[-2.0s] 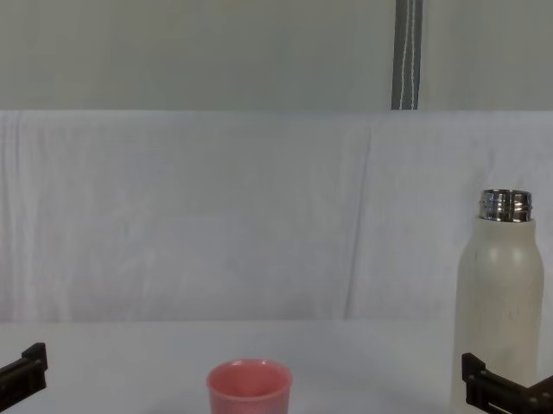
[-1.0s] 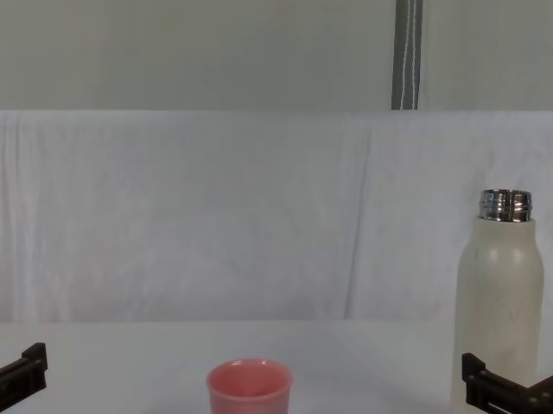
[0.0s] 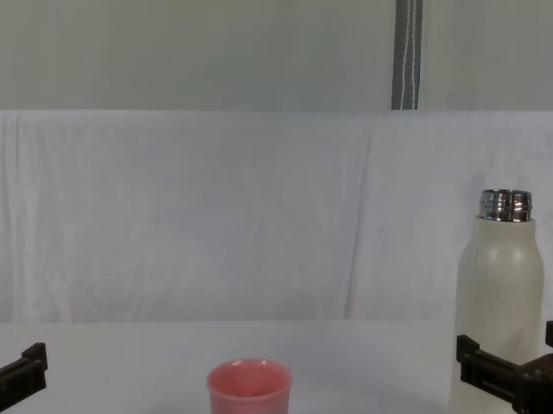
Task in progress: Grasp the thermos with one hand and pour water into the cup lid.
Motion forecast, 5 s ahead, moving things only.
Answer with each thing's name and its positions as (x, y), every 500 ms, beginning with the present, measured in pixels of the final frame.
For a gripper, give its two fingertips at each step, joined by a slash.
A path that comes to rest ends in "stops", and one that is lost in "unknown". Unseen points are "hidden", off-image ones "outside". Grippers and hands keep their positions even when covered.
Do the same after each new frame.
cream thermos with steel neck: (499, 321) (499, 321) (498, 321) (496, 319) (493, 318) (488, 317) (481, 315) (475, 314) (473, 314) (473, 314) (474, 294)
robot's right gripper: (459, 335)/(545, 326) (468, 331)/(550, 328) (463, 322)/(543, 319) (460, 317)/(537, 314) (454, 316)/(529, 313) (447, 312)/(521, 309) (437, 311)/(509, 307) (427, 311)/(497, 306) (426, 313)/(496, 309) (428, 313)/(494, 308) (429, 286)/(496, 279)

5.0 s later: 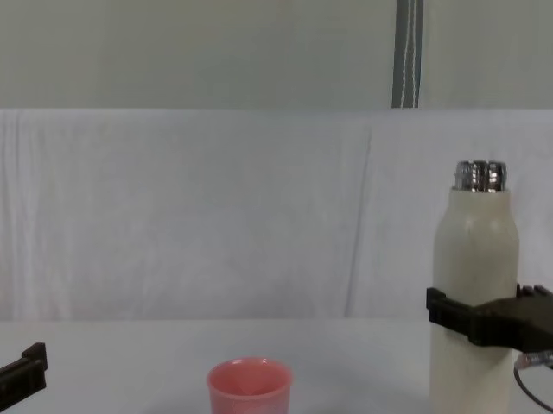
cream thermos with steel neck: (474, 294) (465, 277) (441, 264) (409, 262) (389, 285) (385, 306) (386, 320) (387, 321) (388, 322) (386, 324) (385, 319)
robot's right gripper: (429, 286)/(496, 279) (423, 274)/(489, 255) (400, 272)/(459, 229) (374, 282)/(420, 221) (364, 310)/(401, 240) (355, 341)/(383, 267) (365, 355)/(387, 279) (371, 351)/(389, 275) (369, 355)/(386, 279) (368, 358)/(378, 280) (370, 350)/(378, 273)

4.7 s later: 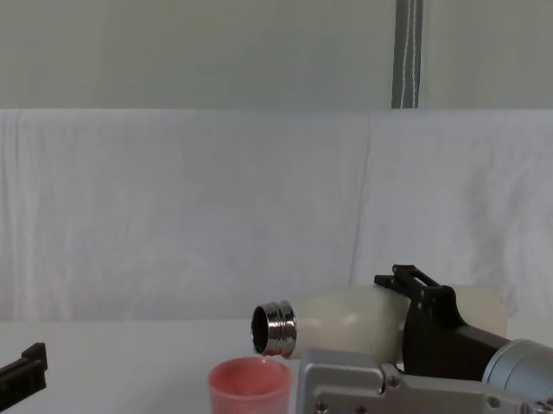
cream thermos with steel neck: (385, 324) (386, 316) (388, 308) (391, 302) (388, 300) (387, 297) (386, 294) (386, 292) (386, 285) (379, 272) (400, 257)
robot's right gripper: (369, 356)/(378, 279) (369, 347)/(378, 271) (373, 339)/(381, 263) (374, 334)/(382, 258) (372, 332)/(380, 256) (371, 329)/(379, 253) (371, 326)/(379, 250) (371, 326)/(379, 250) (362, 317)/(384, 241) (350, 301)/(386, 230) (363, 274)/(416, 219)

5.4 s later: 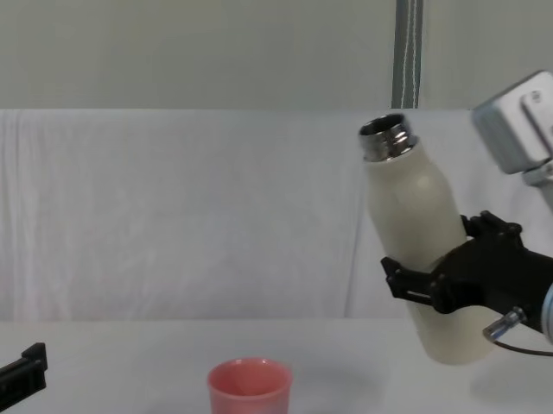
cream thermos with steel neck: (423, 244) (468, 254) (499, 268) (508, 284) (517, 299) (526, 315) stops
robot's right gripper: (385, 257)/(446, 219) (424, 252)/(490, 235) (456, 263)/(522, 254) (474, 291)/(541, 285) (482, 302)/(549, 299) (481, 306)/(548, 303) (481, 306)/(547, 303) (479, 305)/(549, 302) (481, 303)/(551, 302) (483, 298)/outside (485, 300)/outside

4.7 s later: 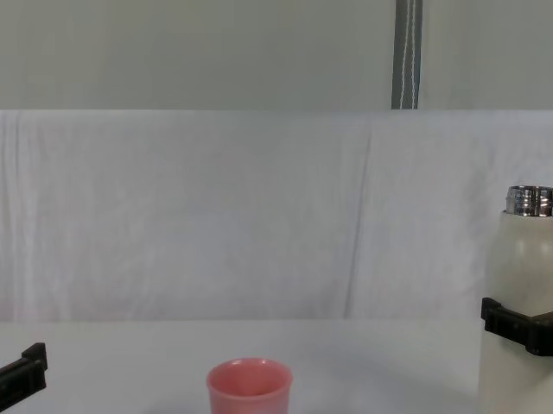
robot's right gripper: (483, 298)/outside (488, 302)/outside (498, 302)/outside (509, 303)/outside (509, 317)/outside (499, 339)/outside (484, 361)/outside (467, 376)/(543, 367) stops

